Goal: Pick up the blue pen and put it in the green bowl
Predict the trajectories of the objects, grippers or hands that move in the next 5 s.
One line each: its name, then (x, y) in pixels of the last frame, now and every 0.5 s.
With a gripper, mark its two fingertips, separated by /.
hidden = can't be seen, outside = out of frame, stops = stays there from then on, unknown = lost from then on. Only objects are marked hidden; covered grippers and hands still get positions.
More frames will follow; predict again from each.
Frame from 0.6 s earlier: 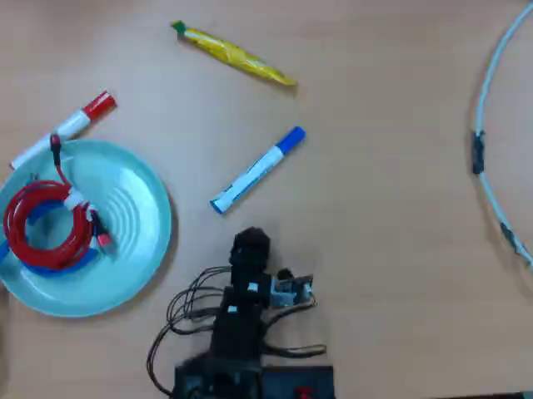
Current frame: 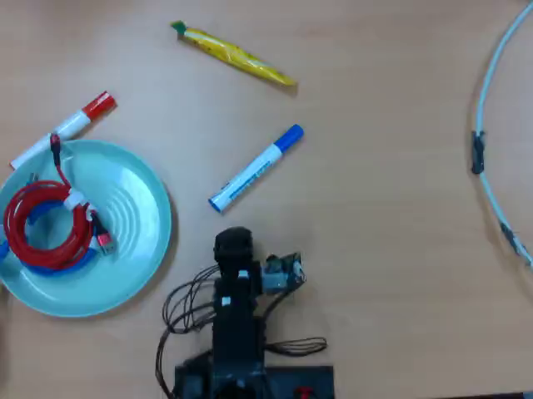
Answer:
gripper: (232, 234)/(232, 234) (225, 230)/(225, 230) (229, 209)/(229, 209) (224, 166)/(241, 187) (209, 164)/(238, 189) (208, 164)/(236, 186) (211, 165)/(238, 187) (218, 167)/(243, 188) (229, 180)/(236, 188) (231, 185)/(236, 194) (235, 193)/(235, 196)

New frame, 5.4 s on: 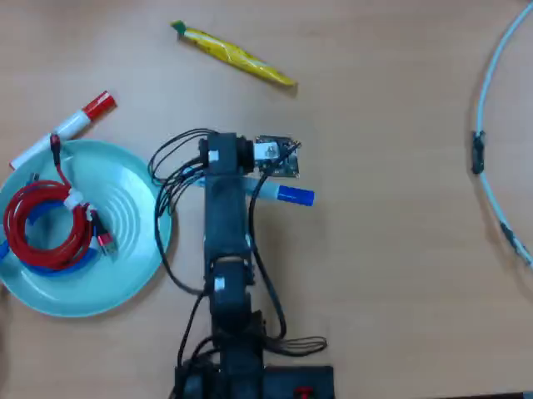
white marker with blue cap: (250, 186) (224, 187) (162, 193) (112, 198) (129, 219) (131, 224) (128, 227) (122, 230) stops
gripper: (230, 185)/(230, 189) (200, 181)/(201, 185) (133, 186)/(136, 190) (89, 205)/(93, 207) (103, 223)/(107, 225) (103, 235)/(106, 236) (91, 237)/(106, 243) (74, 234)/(107, 248) (101, 214)/(127, 232) (153, 187)/(160, 196) (226, 191)/(226, 191)

